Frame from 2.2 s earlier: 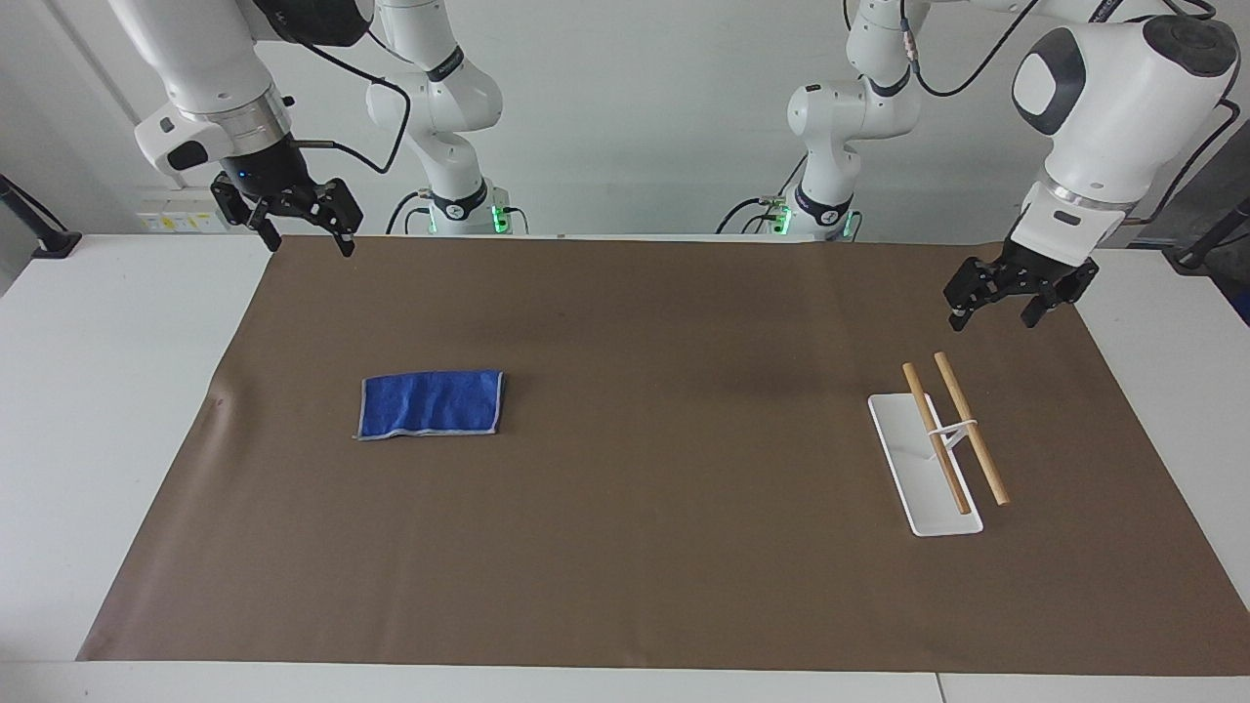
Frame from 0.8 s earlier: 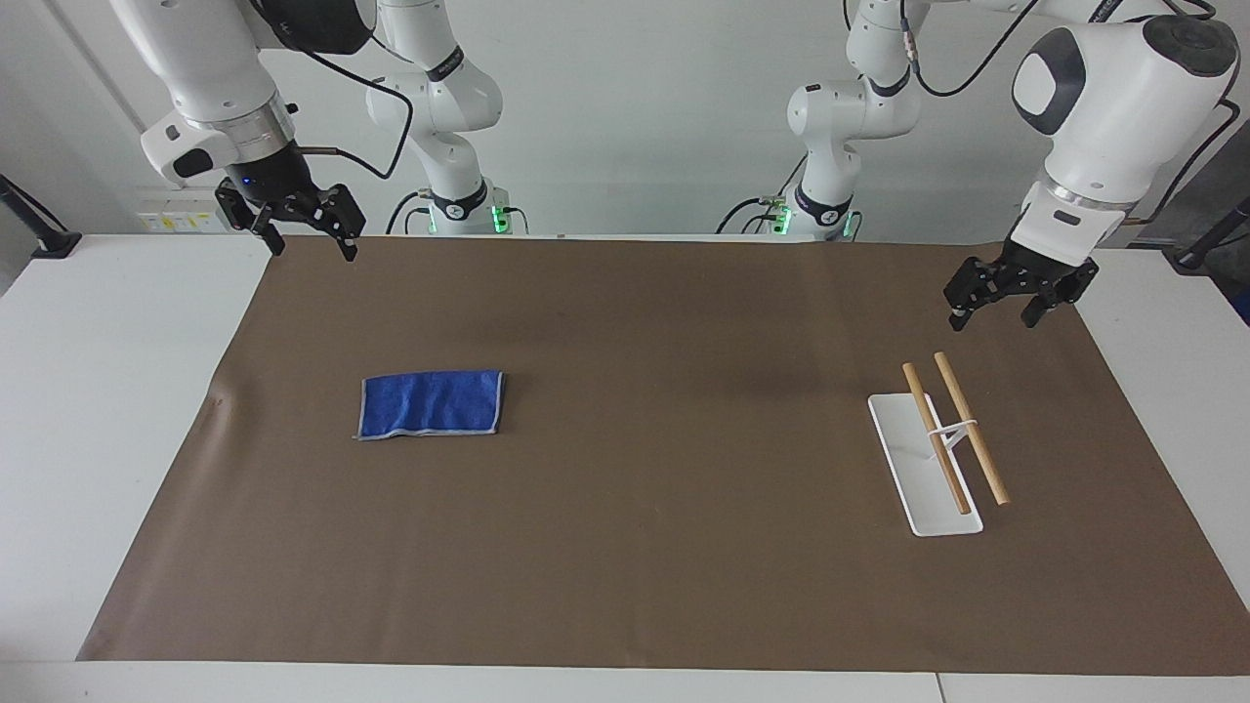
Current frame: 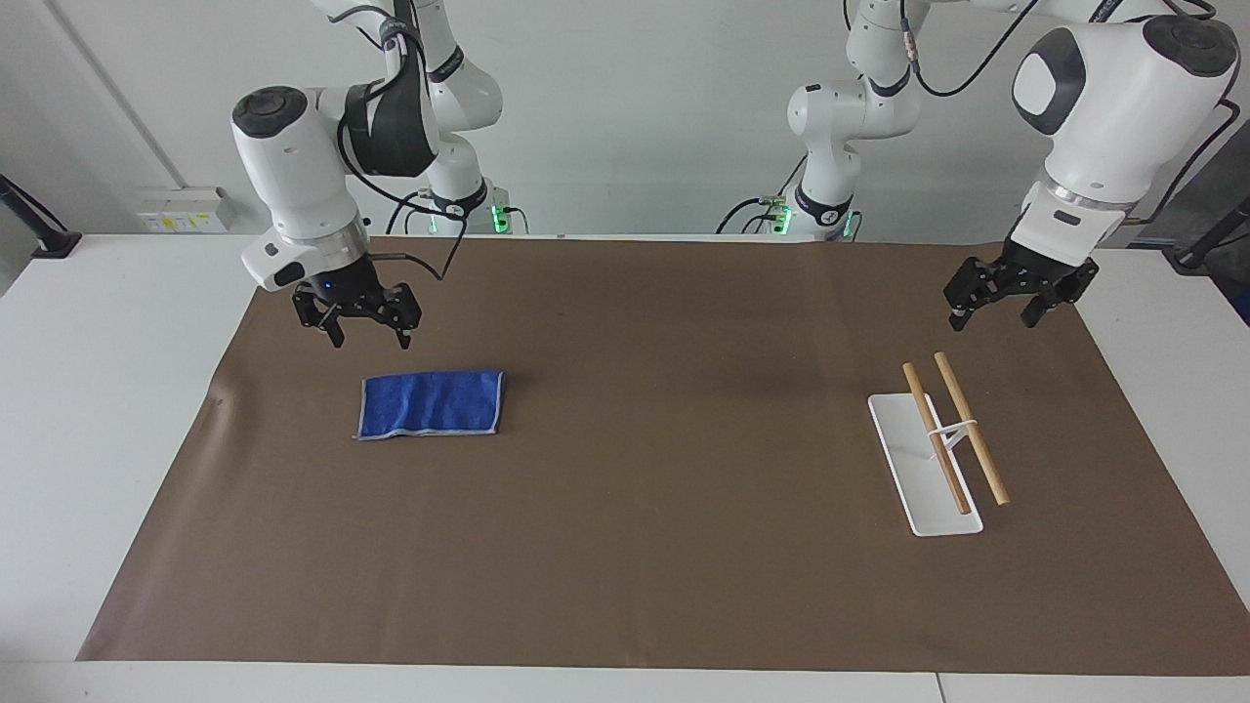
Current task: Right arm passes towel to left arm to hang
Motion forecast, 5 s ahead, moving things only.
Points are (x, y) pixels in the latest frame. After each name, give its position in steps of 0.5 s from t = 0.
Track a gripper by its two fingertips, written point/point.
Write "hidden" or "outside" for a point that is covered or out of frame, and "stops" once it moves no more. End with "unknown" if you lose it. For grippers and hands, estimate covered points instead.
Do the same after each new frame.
blue towel: (430, 404) (430, 404) (430, 404) (430, 404) (431, 406) (435, 409) (451, 416) (504, 418) (595, 403) (665, 387) (706, 368)
robot's left gripper: (960, 325)/(1026, 321) (960, 325)/(1026, 321) (960, 325)/(1026, 321) (960, 325)/(1026, 321) (960, 325)/(1026, 321) (960, 325)/(1026, 321) (960, 325)/(1026, 321) (960, 325)/(1026, 321) (958, 325)/(1025, 321) (956, 317)/(1023, 313) (916, 321)/(965, 309)
robot's right gripper: (340, 341)/(402, 343) (368, 391)/(424, 392) (381, 409)/(434, 409) (391, 405)/(442, 404) (397, 408)/(435, 408) (421, 411)/(424, 411) (438, 411)/(441, 410) (499, 407)/(502, 406) (582, 394)/(584, 394) (658, 371)/(659, 371) (694, 351)/(694, 351)

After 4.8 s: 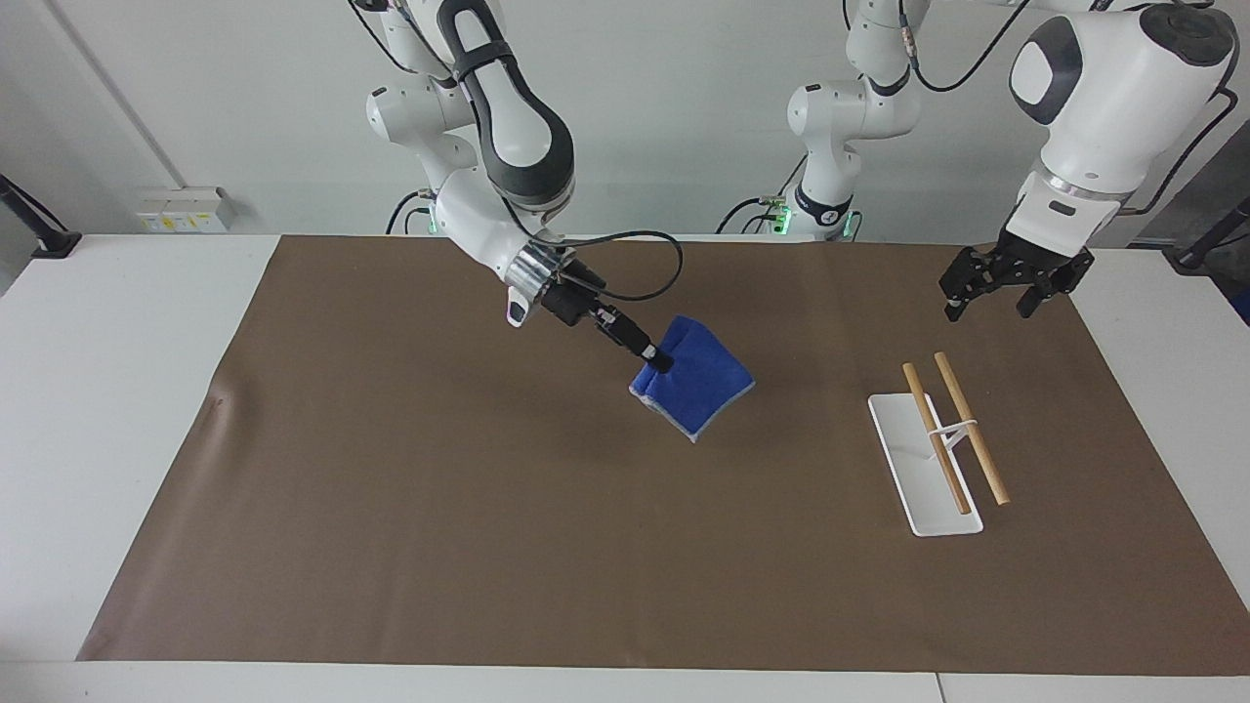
blue towel: (691, 377) (731, 353) (743, 347) (750, 346) (750, 346) (750, 346) (751, 346) (754, 351) (760, 361) (824, 377) (922, 404)
robot's left gripper: (943, 319)/(1002, 308) (891, 334)/(921, 311) (824, 346)/(830, 312) (807, 351)/(800, 317) (798, 359)/(788, 330) (791, 361)/(787, 345) (796, 357)/(796, 357) (798, 358)/(798, 357) (809, 361)/(809, 361) (872, 388)/(872, 387) (957, 400)/(957, 399)
robot's right gripper: (682, 358)/(683, 358) (702, 346)/(702, 346) (721, 337)/(721, 337) (722, 337)/(722, 338) (722, 337)/(722, 338) (722, 337)/(722, 338) (722, 338)/(722, 338) (706, 349)/(710, 350) (632, 396)/(664, 387) (531, 436)/(585, 421) (439, 447)/(501, 436)

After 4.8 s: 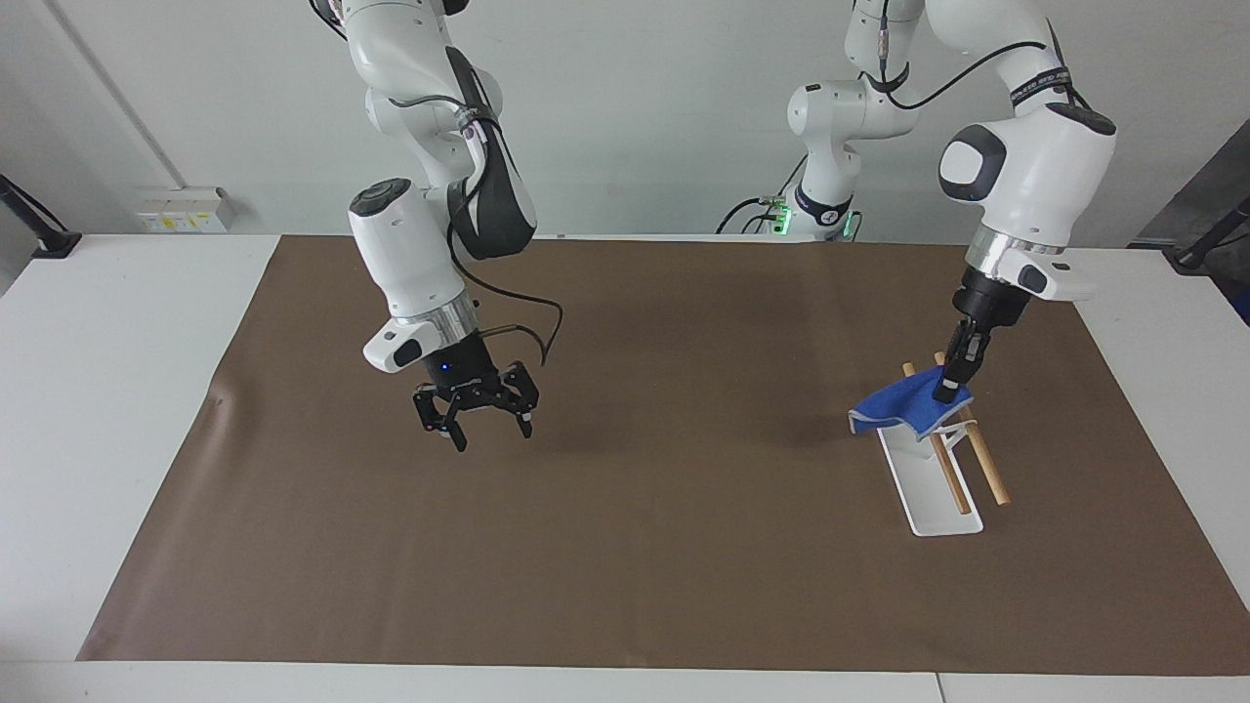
blue towel: (910, 402) (942, 408) (967, 414) (978, 414) (978, 417) (961, 423) (949, 425) (943, 428) stops
robot's left gripper: (940, 399)/(940, 398) (977, 400)/(977, 400) (1018, 401)/(1018, 401) (1049, 401)/(1049, 400) (1049, 402)/(1049, 401) (1024, 406)/(1024, 405) (1005, 400)/(1004, 398) (1011, 407)/(1003, 382) (1018, 406)/(1020, 375) (1012, 375)/(1042, 349) (991, 336)/(1033, 319)
robot's right gripper: (469, 446)/(528, 434) (411, 436)/(476, 428) (327, 367)/(396, 367) (260, 286)/(329, 292) (255, 238)/(324, 246) (267, 242)/(334, 251) stops

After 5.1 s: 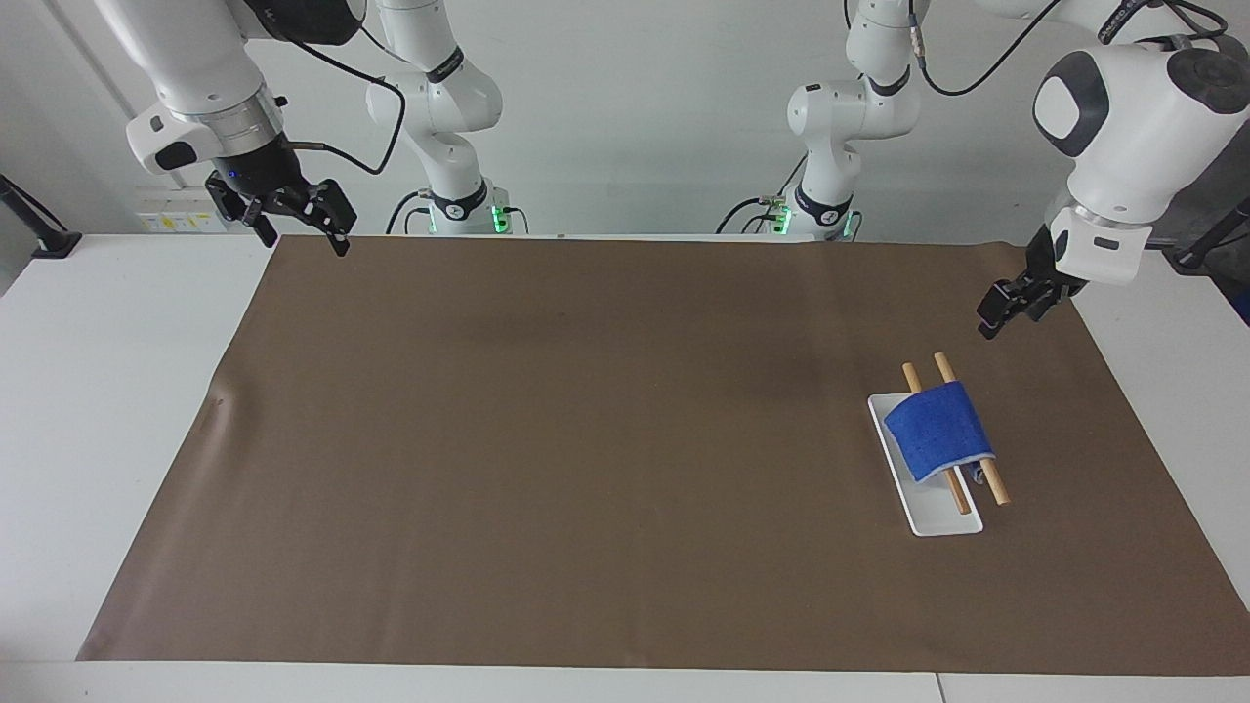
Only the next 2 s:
robot's left gripper: (986, 327)/(1030, 311) (968, 283)/(1017, 271) (977, 260)/(1031, 248) (969, 255)/(1033, 242) (967, 266)/(1031, 255)

